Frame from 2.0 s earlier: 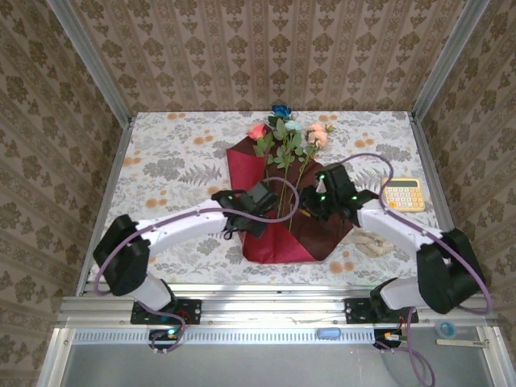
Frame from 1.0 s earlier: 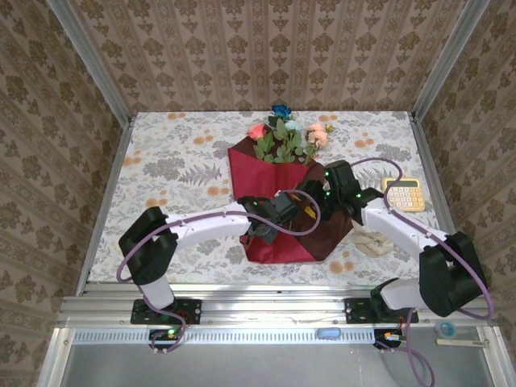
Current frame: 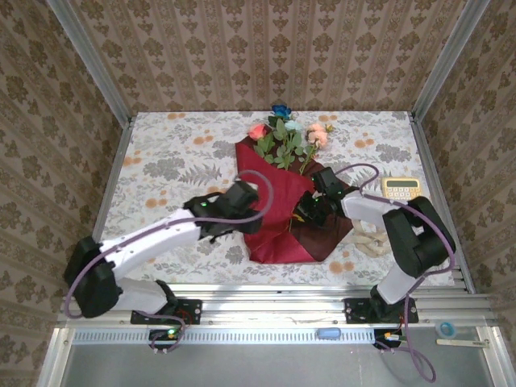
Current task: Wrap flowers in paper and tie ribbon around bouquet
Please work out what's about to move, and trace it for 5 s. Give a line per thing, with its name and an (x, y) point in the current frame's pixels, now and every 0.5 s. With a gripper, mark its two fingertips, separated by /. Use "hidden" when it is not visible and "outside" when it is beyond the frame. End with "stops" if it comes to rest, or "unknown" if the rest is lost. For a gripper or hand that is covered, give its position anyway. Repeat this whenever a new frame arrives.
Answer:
red wrapping paper: (290, 199) (289, 199) (289, 199) (292, 199) (293, 198) (292, 195) (287, 182) stops
coral rose: (265, 162) (265, 162) (265, 162) (267, 161) (268, 160) (266, 160) (257, 154) stops
dark blue rose: (282, 150) (282, 150) (282, 150) (283, 149) (284, 148) (282, 147) (271, 141) stops
light blue flower: (288, 160) (288, 160) (288, 160) (290, 158) (290, 158) (289, 157) (280, 148) stops
robot's left gripper: (242, 216)/(257, 220) (232, 235)/(245, 229) (234, 234)/(246, 227) (243, 225)/(244, 223) (244, 221)/(244, 221) (246, 219)/(246, 219) (248, 214)/(248, 214) (252, 209)/(252, 209) (252, 209)/(252, 209) (252, 209)/(252, 209) (247, 206)/(249, 201)
robot's right gripper: (294, 214)/(295, 214) (291, 213)/(291, 213) (290, 213)/(290, 213) (289, 217)/(291, 218) (294, 223)/(306, 230) (303, 252)/(311, 262) (307, 211)/(310, 215) (278, 213)/(291, 219) (264, 214)/(270, 214) (270, 229)/(271, 229) (269, 235)/(270, 235)

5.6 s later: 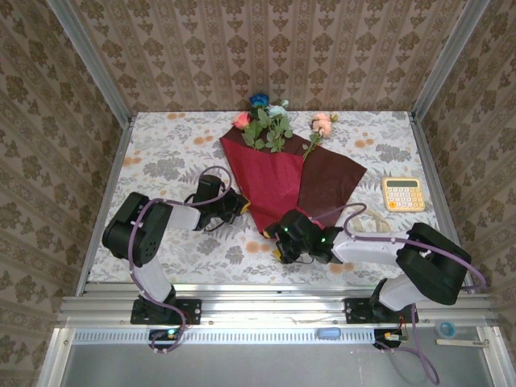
robot's left gripper: (249, 203)/(249, 203) (249, 203)/(249, 203) (249, 202)/(249, 202) (249, 203)/(249, 202) (248, 202)/(248, 202) (247, 209)/(252, 200) (256, 216)/(256, 216) (249, 197)/(251, 194) (239, 175)/(239, 175) (231, 164)/(231, 164) (222, 170)/(226, 164)
robot's right gripper: (267, 233)/(274, 250) (262, 224)/(265, 241) (261, 221)/(262, 236) (263, 222)/(265, 237) (263, 221)/(263, 222) (264, 221)/(264, 221) (263, 221)/(264, 221) (263, 223)/(264, 224) (263, 223)/(263, 224) (263, 225)/(263, 225) (265, 224)/(270, 243)

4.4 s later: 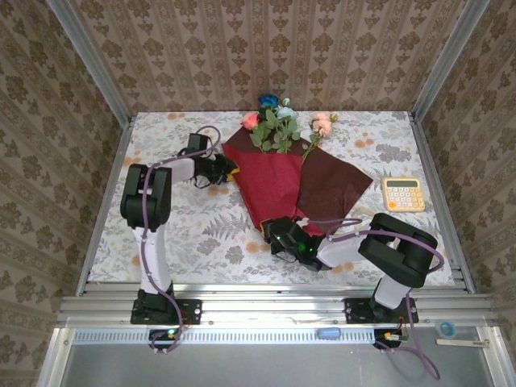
red wrapping paper: (293, 180) (293, 181) (293, 184) (289, 185) (286, 186) (280, 182) (272, 181) (265, 182) (262, 182) (261, 181) (259, 186)
coral rose: (262, 152) (263, 153) (263, 153) (263, 153) (263, 154) (263, 154) (261, 155) (258, 156) (256, 156) stops
dark blue rose: (274, 140) (274, 142) (274, 142) (274, 142) (274, 143) (274, 143) (271, 144) (269, 144) (265, 145) stops
light blue flower: (284, 146) (284, 147) (284, 148) (284, 148) (285, 148) (283, 149) (279, 150) (276, 151) (272, 150) stops
peach flower stem: (308, 152) (308, 152) (308, 152) (308, 152) (308, 153) (303, 151) (295, 151) (291, 152) (281, 144) (282, 147) (282, 152)
robot's left gripper: (236, 173)/(238, 170) (229, 167)/(233, 162) (246, 180)/(249, 176) (277, 222)/(280, 220) (271, 233)/(272, 232) (264, 221)/(267, 220) (263, 224)/(265, 223) (241, 218)/(243, 215) (235, 224)/(235, 223) (234, 226)/(234, 225) (229, 233)/(231, 229)
robot's right gripper: (263, 224)/(263, 224) (263, 225)/(264, 231) (292, 205)/(302, 223) (337, 200)/(353, 211) (337, 209)/(341, 211) (325, 187)/(326, 188) (286, 183)/(286, 183) (276, 184)/(276, 184) (257, 194)/(257, 194) (238, 190)/(239, 190) (229, 199)/(230, 199)

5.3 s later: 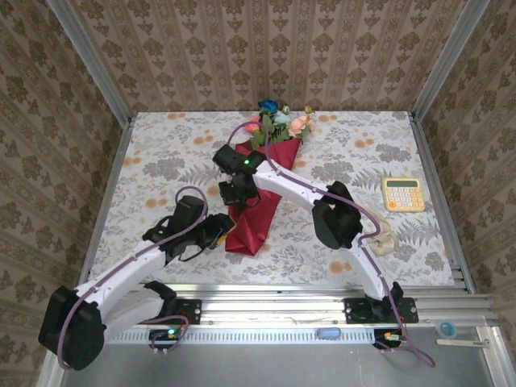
red wrapping paper: (258, 189) (259, 191) (260, 192) (260, 193) (259, 193) (258, 194) (257, 194) (251, 191) (248, 190) stops
robot's left gripper: (226, 234)/(234, 225) (235, 226)/(248, 221) (234, 226)/(246, 223) (225, 225)/(238, 221) (229, 236)/(240, 229) (244, 235)/(259, 233) (243, 237)/(259, 239) (241, 240)/(249, 241) (232, 248)/(237, 247) (228, 253)/(229, 252) (217, 242)/(230, 231)
robot's right gripper: (229, 202)/(232, 202) (230, 207)/(234, 207) (235, 207)/(239, 206) (230, 204)/(232, 204) (223, 204)/(231, 205) (220, 204)/(234, 207) (220, 202)/(233, 205) (234, 181)/(248, 184) (271, 194)/(284, 201) (264, 213)/(275, 221) (258, 217)/(261, 220)

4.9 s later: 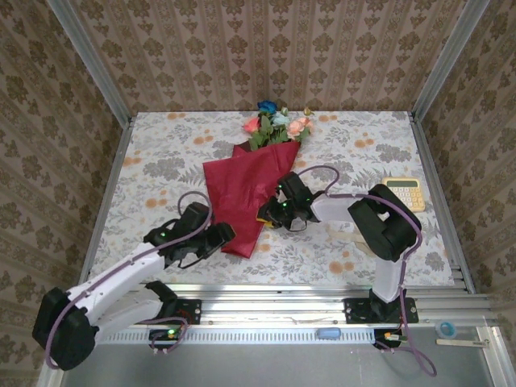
light blue flower: (269, 154) (269, 153) (268, 152) (266, 151) (264, 150) (262, 149) (261, 149) (259, 150) (259, 150) (262, 150) (265, 149)
peach flower stem: (282, 156) (282, 156) (281, 155) (278, 153) (276, 152) (274, 151) (273, 151) (271, 151) (272, 151) (276, 150) (279, 149)
robot's left gripper: (219, 244)/(231, 235) (218, 243)/(229, 232) (223, 244)/(223, 244) (224, 244)/(224, 244) (224, 244)/(224, 244) (224, 244)/(225, 244) (224, 245)/(224, 245) (224, 245)/(224, 244) (225, 244)/(225, 244) (237, 241)/(238, 241) (237, 237)/(244, 231)
robot's right gripper: (258, 218)/(262, 221) (257, 216)/(260, 218) (254, 212)/(260, 217) (260, 202)/(264, 206) (265, 186)/(270, 190) (271, 162)/(277, 169) (281, 145)/(284, 149) (277, 151)/(284, 160) (250, 225)/(254, 228) (289, 197)/(301, 206) (314, 199)/(325, 207)

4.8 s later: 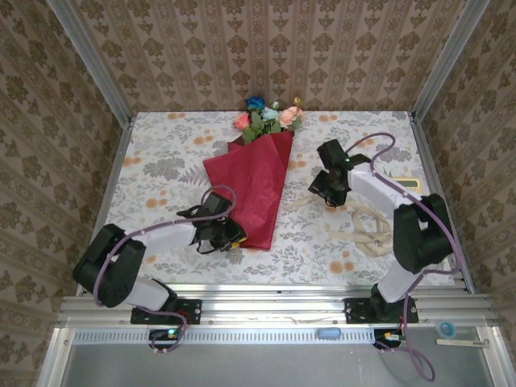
cream ribbon: (365, 231) (365, 231) (363, 229) (361, 227) (360, 226) (347, 214) (266, 171) (240, 196) stops
robot's left gripper: (239, 242)/(244, 237) (231, 231)/(237, 225) (227, 214)/(233, 207) (233, 205)/(239, 199) (239, 211)/(246, 206) (226, 204)/(232, 198) (176, 201)/(181, 196) (174, 212)/(180, 204) (222, 207)/(226, 196) (235, 197)/(238, 185) (241, 196)/(241, 191)
robot's right gripper: (315, 192)/(327, 200) (312, 196)/(320, 203) (315, 194)/(316, 195) (332, 198)/(351, 202) (330, 200)/(342, 203) (324, 175)/(324, 175) (222, 140)/(223, 140) (205, 180)/(220, 181) (306, 179)/(313, 188) (294, 177)/(298, 186) (276, 171)/(280, 180)

